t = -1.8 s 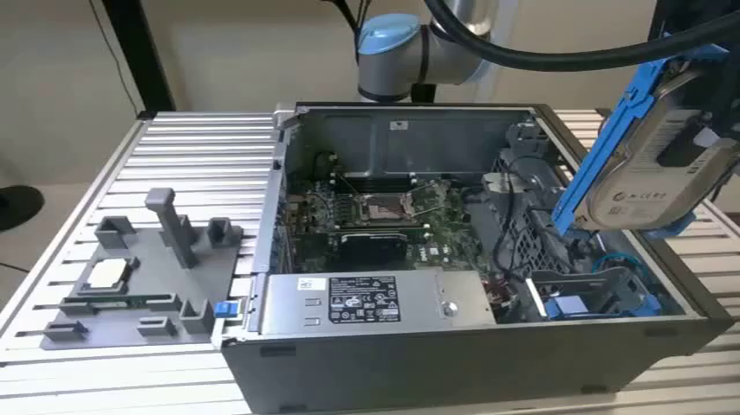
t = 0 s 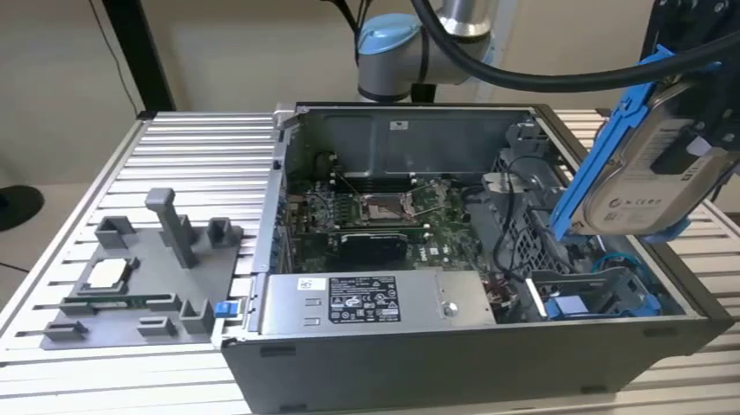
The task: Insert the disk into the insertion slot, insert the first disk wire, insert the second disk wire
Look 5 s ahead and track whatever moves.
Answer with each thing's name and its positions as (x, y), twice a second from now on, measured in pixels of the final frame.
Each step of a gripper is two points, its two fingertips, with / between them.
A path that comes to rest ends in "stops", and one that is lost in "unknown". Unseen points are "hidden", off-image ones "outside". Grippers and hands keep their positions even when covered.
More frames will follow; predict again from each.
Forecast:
hard disk in blue caddy: (652, 152) (651, 156) (650, 161) (649, 165) (648, 169) (647, 171) (647, 171) (648, 171) (649, 174) (645, 181) (641, 189)
gripper: (654, 161)/(654, 161) (649, 171)/(649, 171) (647, 178)/(647, 178) (647, 178)/(647, 178) (649, 178)/(649, 178) (652, 178)/(652, 178) (652, 178)/(652, 178) (653, 179)/(653, 179) (654, 180)/(654, 180) (651, 186)/(651, 186) (645, 193)/(645, 193)

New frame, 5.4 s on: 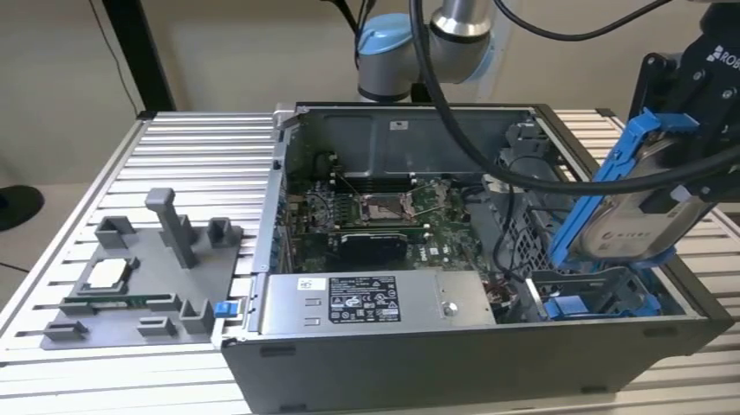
hard disk in blue caddy: (638, 196) (633, 204) (628, 211) (622, 221) (617, 230) (613, 237) (608, 244) (604, 251) (600, 259) (597, 265) (593, 272)
gripper: (643, 200)/(643, 200) (638, 208)/(638, 208) (633, 216)/(633, 216) (629, 225)/(629, 225) (623, 232)/(623, 232) (620, 237)/(620, 237) (615, 243)/(615, 243) (610, 249)/(610, 249) (606, 255)/(606, 255) (605, 256)/(605, 256) (589, 214)/(641, 286)

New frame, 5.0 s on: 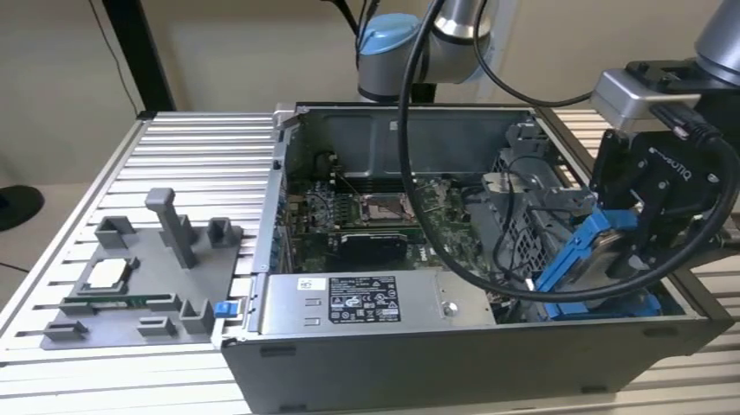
hard disk in blue caddy: (593, 272) (594, 274) (594, 273) (594, 270) (594, 265) (593, 262) (592, 262) (591, 263) (588, 268) (573, 301) (568, 315)
gripper: (589, 214)/(641, 286) (594, 206)/(648, 278) (594, 206)/(648, 277) (609, 245)/(609, 245) (607, 242)/(607, 242) (605, 237)/(605, 237) (600, 239)/(600, 239) (600, 239)/(600, 239) (585, 195)/(633, 265) (586, 195)/(634, 265) (593, 181)/(645, 251)

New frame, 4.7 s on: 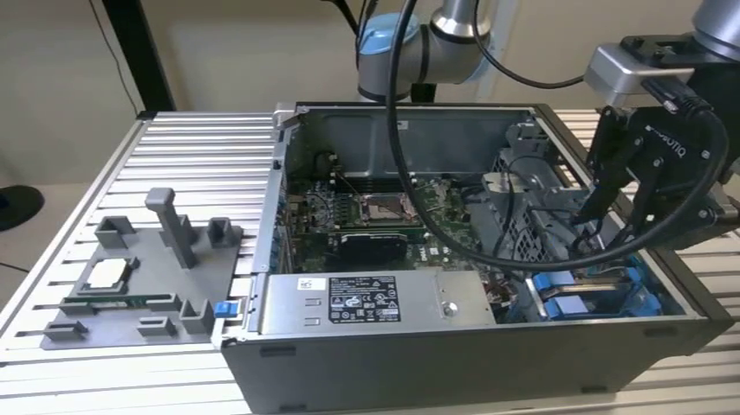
gripper: (588, 191)/(637, 261) (591, 178)/(642, 246) (584, 173)/(632, 239) (577, 175)/(622, 238) (576, 175)/(621, 239) (576, 175)/(620, 238) (572, 174)/(615, 236) (568, 177)/(611, 239) stops

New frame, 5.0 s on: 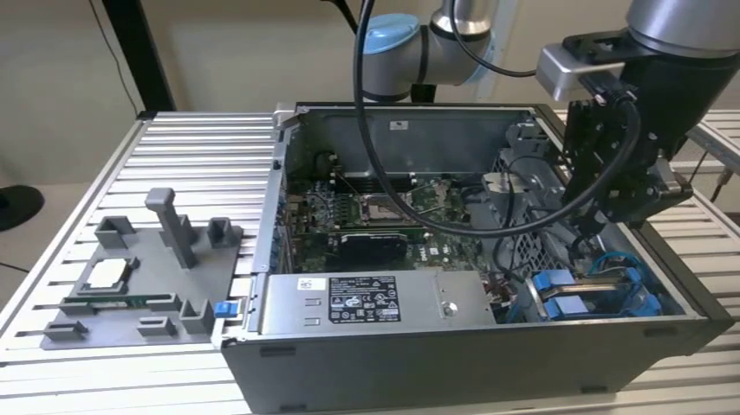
gripper: (565, 178)/(608, 240) (567, 178)/(610, 240) (568, 177)/(612, 239) (565, 177)/(607, 239) (567, 176)/(610, 238) (583, 214)/(583, 214) (582, 214)/(582, 214) (583, 218)/(583, 218) (589, 222)/(589, 222) (598, 224)/(598, 224) (605, 226)/(605, 226)

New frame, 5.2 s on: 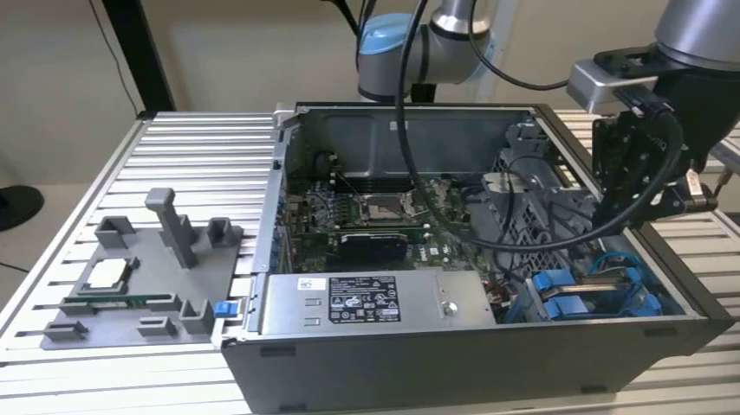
black disk wire: (576, 225) (576, 225) (577, 225) (577, 226) (578, 226) (578, 228) (579, 231) (581, 235) (582, 238) stops
gripper: (607, 227)/(607, 227) (610, 228)/(610, 228) (610, 228)/(610, 228) (611, 228)/(611, 228) (611, 230)/(611, 230) (609, 233)/(609, 233) (611, 241)/(611, 241) (616, 254)/(616, 254) (620, 267)/(620, 267) stops

